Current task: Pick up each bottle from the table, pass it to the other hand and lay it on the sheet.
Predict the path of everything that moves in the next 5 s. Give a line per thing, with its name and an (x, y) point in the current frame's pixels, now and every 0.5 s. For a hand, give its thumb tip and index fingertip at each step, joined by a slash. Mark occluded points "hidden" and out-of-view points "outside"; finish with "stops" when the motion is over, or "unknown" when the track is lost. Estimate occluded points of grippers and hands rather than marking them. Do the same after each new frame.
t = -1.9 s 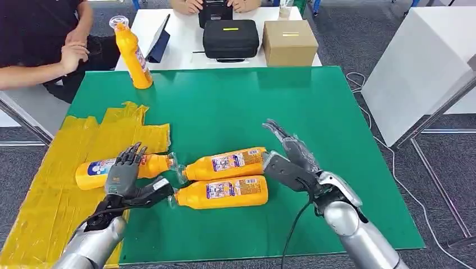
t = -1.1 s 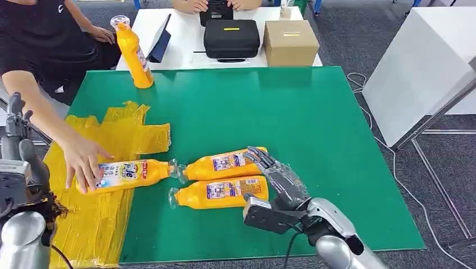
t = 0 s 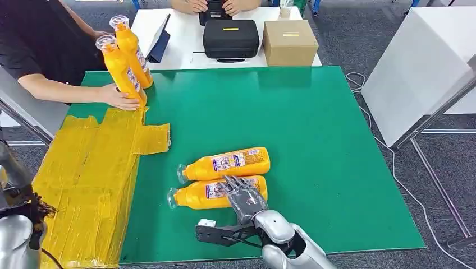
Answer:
orange detergent bottle: (221, 193) (214, 197) (214, 199) (214, 199) (211, 201) (207, 204) (206, 202) (205, 197) (204, 195) (200, 197) (202, 162)
left robot hand: (1, 145)/(0, 130) (1, 158)/(0, 143) (1, 169)/(0, 153) (2, 171)/(0, 155) (2, 171)/(0, 155) (2, 166)/(0, 151) (2, 163)/(0, 148) (3, 161)/(0, 147) (2, 165)/(0, 150) (1, 173)/(0, 157) (1, 166)/(0, 151)
right robot hand: (221, 216)/(219, 184) (220, 213)/(221, 180) (232, 208)/(240, 174) (241, 209)/(248, 175) (239, 213)/(246, 179) (229, 215)/(235, 181) (222, 213)/(226, 179) (221, 210)/(222, 179) (221, 209)/(222, 179) (218, 210)/(218, 180) (228, 180)/(225, 150)
human hand (person in black T-shirt) on the left: (123, 88)/(139, 100) (123, 83)/(140, 95) (123, 81)/(140, 94) (116, 72)/(129, 83) (111, 59)/(119, 66) (116, 65)/(125, 71) (113, 57)/(122, 62) (107, 36)/(115, 40) (109, 48)/(117, 52) stops

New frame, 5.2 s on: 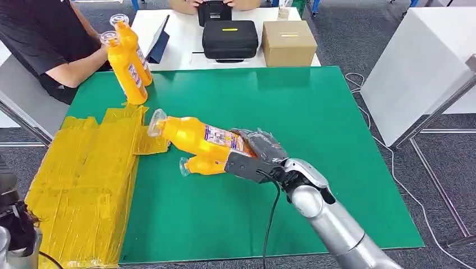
orange detergent bottle: (205, 138) (195, 72) (163, 71) (132, 69) (110, 70) (94, 80) (89, 87) (92, 93) (95, 99) stops
left robot hand: (1, 160)/(0, 145) (0, 138)/(13, 77) (36, 115)/(37, 67) (73, 91)/(62, 57) (94, 78)/(77, 57) (111, 84)/(98, 54) (117, 88)/(106, 57) (116, 91)/(105, 63) (115, 93)/(104, 70) (112, 93)/(102, 74) (110, 92)/(101, 74)
right robot hand: (236, 160)/(231, 130) (229, 106)/(228, 71) (198, 109)/(201, 72) (167, 112)/(174, 73) (146, 116)/(155, 73) (140, 122)/(144, 75) (138, 127)/(139, 80) (140, 133)/(140, 86) (141, 139)/(140, 92) stops
human hand (person with controller) on the right: (226, 0)/(227, 4) (237, 0)/(239, 3) outside outside outside outside outside outside outside outside outside

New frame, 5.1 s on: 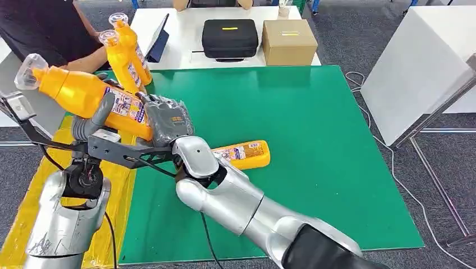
orange detergent bottle: (91, 100) (80, 101) (67, 118) (53, 135) (71, 145) (97, 154) (91, 175) (93, 170) (101, 141) (101, 128) (94, 123)
left robot hand: (110, 92)/(101, 74) (88, 94)/(79, 73) (75, 121)/(75, 92) (62, 148)/(72, 111) (83, 160)/(93, 124) (113, 168)/(120, 137) (109, 188)/(113, 157) (113, 185)/(111, 150) (127, 189)/(127, 149) (118, 180)/(113, 139) (87, 153)/(64, 116)
right robot hand: (139, 140)/(138, 94) (162, 138)/(168, 91) (222, 142)/(228, 95) (281, 145)/(288, 100) (291, 150)/(297, 105) (288, 156)/(293, 112) (286, 171)/(285, 125) (282, 181)/(280, 134) (276, 180)/(274, 134) (269, 174)/(268, 128) (255, 165)/(260, 116)
human hand (person in black T-shirt) on the left: (109, 47)/(117, 51) (109, 48)/(118, 53) (109, 48)/(118, 53) (109, 48)/(118, 53) (109, 48)/(117, 52) (109, 47)/(117, 51) (109, 47)/(117, 52) (109, 48)/(118, 52) (109, 32)/(118, 36) (87, 70)/(93, 80) (78, 100)/(81, 121)

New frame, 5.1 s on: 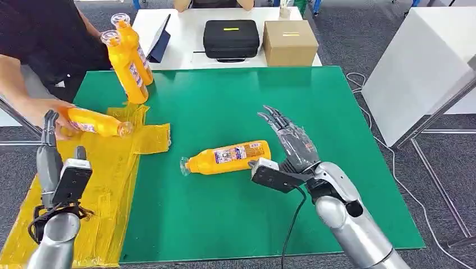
orange detergent bottle: (92, 123) (86, 132) (82, 57) (100, 55) stops
orange detergent bottle: (228, 158) (228, 158) (227, 158) (223, 159) (219, 161) (218, 165) (218, 165) (210, 143) (203, 94) (163, 70) (116, 83)
left robot hand: (80, 147)/(54, 111) (35, 123)/(13, 75) (44, 109)/(24, 62) (49, 96)/(30, 50) (51, 92)/(32, 46) (48, 93)/(29, 46) (48, 94)/(29, 47) (42, 97)/(39, 59) (45, 119)/(45, 83) (76, 119)/(60, 81) (106, 106)/(84, 68)
right robot hand: (252, 163)/(258, 114) (247, 143)/(253, 107) (244, 167)/(247, 135) (240, 171)/(242, 143) (237, 171)/(238, 142) (238, 173)/(237, 145) (238, 173)/(237, 146) (237, 156)/(237, 131) (233, 122)/(233, 89) (204, 112)/(207, 63) (166, 124)/(171, 71)
human hand (person in black T-shirt) on the left: (76, 106)/(79, 129) (80, 120)/(77, 132) (86, 69)/(102, 79) (99, 68)/(114, 78) (100, 69)/(116, 80) (101, 70)/(118, 81) (88, 33)/(100, 39) (98, 54)/(108, 58) (98, 53)/(107, 57) outside outside

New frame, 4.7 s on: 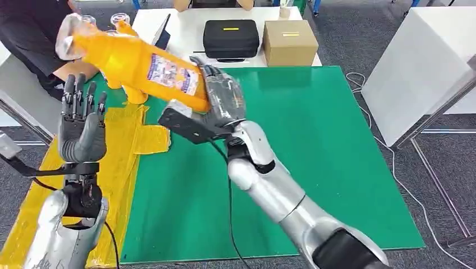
orange detergent bottle: (138, 67) (108, 88) (103, 89) (88, 99) (88, 102) (89, 105) (88, 113) (77, 126) (90, 135) (109, 141) (129, 148)
left robot hand: (93, 114)/(71, 75) (111, 102)/(88, 64) (112, 96)/(87, 59) (112, 95)/(89, 58) (109, 96)/(90, 67) (109, 99)/(91, 74) (103, 107)/(84, 81) (94, 121)/(74, 94) (108, 134)/(95, 107) (127, 147)/(123, 119) (146, 161)/(151, 131)
right robot hand: (186, 113)/(191, 57) (158, 128)/(163, 76) (152, 132)/(156, 80) (143, 140)/(144, 87) (141, 144)/(141, 91) (143, 147)/(141, 95) (169, 147)/(178, 103) (201, 140)/(212, 97) (237, 142)/(246, 99) (275, 147)/(281, 104) (314, 151)/(316, 109)

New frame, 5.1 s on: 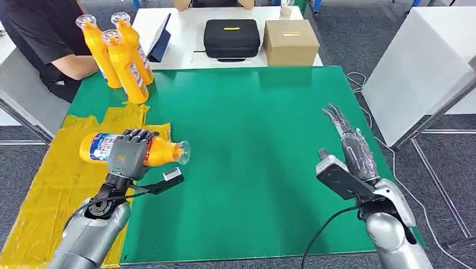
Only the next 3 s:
orange detergent bottle: (132, 149) (116, 171) (109, 178) stops
left robot hand: (150, 163)/(157, 133) (135, 184)/(141, 154) (126, 190)/(129, 156) (138, 185)/(132, 151) (138, 172)/(137, 136) (78, 74)/(86, 28) (97, 15)/(115, 0)
right robot hand: (321, 152)/(323, 110) (313, 175)/(311, 129) (304, 181)/(299, 134) (302, 183)/(297, 136) (304, 181)/(300, 133) (298, 100)/(299, 48) (252, 42)/(257, 1)
human hand (person in black T-shirt) on the left: (98, 57)/(108, 62) (98, 57)/(108, 62) (46, 23)/(61, 16) (46, 94)/(60, 99) (66, 117)/(69, 129) (77, 132)/(78, 147) (101, 158)/(92, 174)

